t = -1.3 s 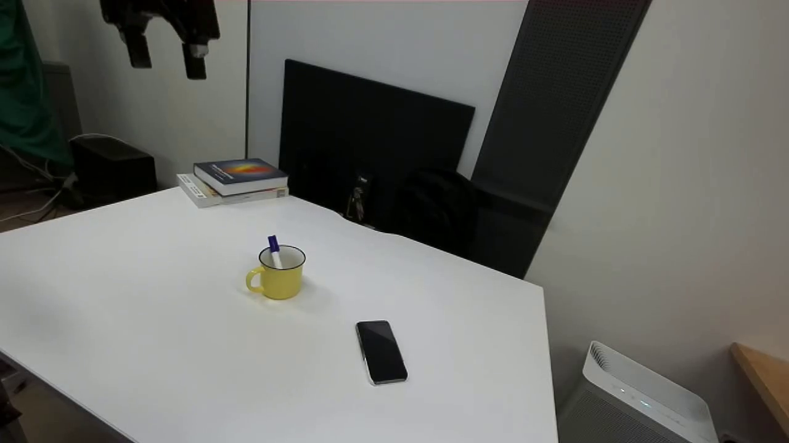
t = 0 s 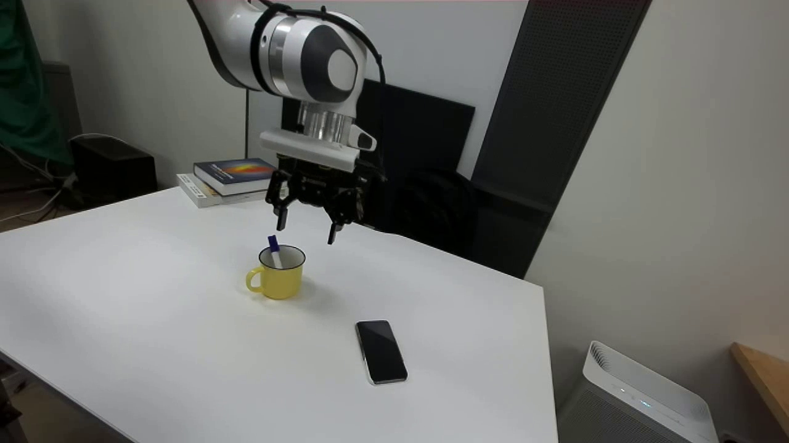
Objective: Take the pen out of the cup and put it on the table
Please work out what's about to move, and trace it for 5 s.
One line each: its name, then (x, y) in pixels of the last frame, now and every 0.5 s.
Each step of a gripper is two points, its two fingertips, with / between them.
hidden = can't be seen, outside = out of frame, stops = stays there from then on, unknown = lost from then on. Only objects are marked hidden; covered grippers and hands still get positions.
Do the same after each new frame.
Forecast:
gripper: (330, 242)/(284, 230) (329, 232)/(283, 233) (310, 221)/(269, 227) (305, 219)/(265, 226) (306, 224)/(266, 231) (309, 242)/(271, 250) (312, 240)/(279, 249) (306, 235)/(274, 245) (303, 233)/(271, 243) stops

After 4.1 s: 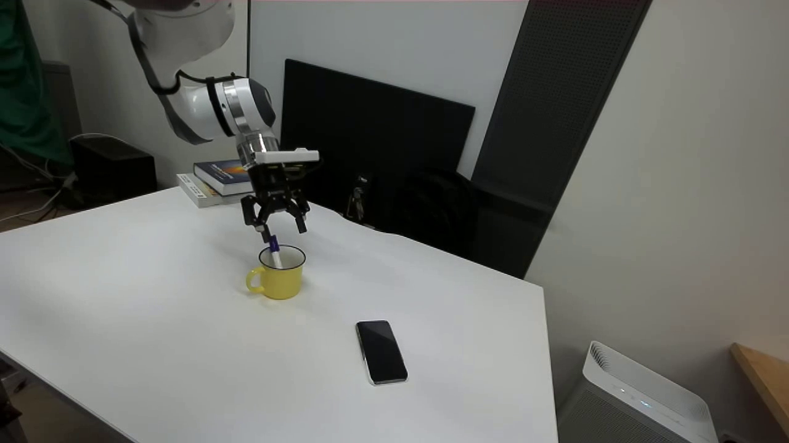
white pen with blue cap: (277, 263) (277, 263) (277, 263) (277, 263) (280, 263) (286, 259) (294, 244) (302, 229) (307, 210) (311, 194) (285, 212)
gripper: (302, 233)/(270, 242) (300, 235)/(268, 244) (298, 238)/(267, 247) (297, 238)/(266, 247) (293, 241)/(271, 246) (286, 243)/(279, 245) (293, 231)/(286, 233) (301, 207)/(294, 208) (311, 182)/(303, 182) (314, 175)/(306, 176) (286, 188)/(277, 189)

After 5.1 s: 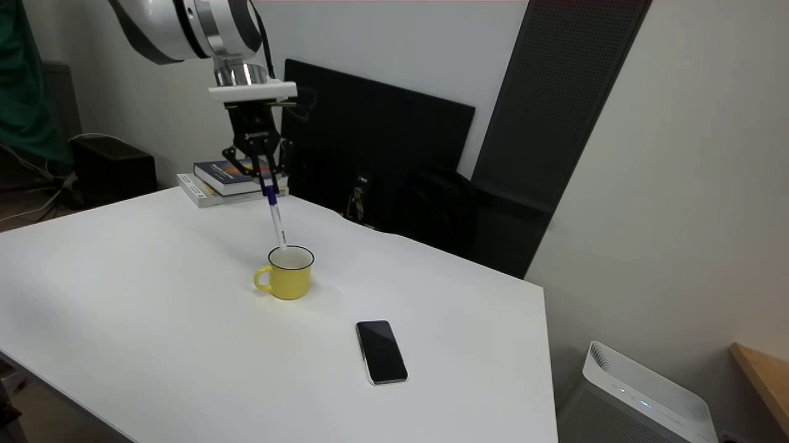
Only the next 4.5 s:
white pen with blue cap: (276, 219) (250, 243) (247, 256) (245, 268) (244, 279) (242, 283) (228, 324) (219, 331) stops
gripper: (275, 194)/(266, 196) (249, 218)/(239, 219) (257, 247)/(248, 247) (257, 265)/(248, 263) (251, 265)/(242, 263) (252, 269)/(243, 265) (241, 295)/(221, 285) (239, 323)/(195, 304) (255, 327)/(208, 313) (258, 298)/(222, 284)

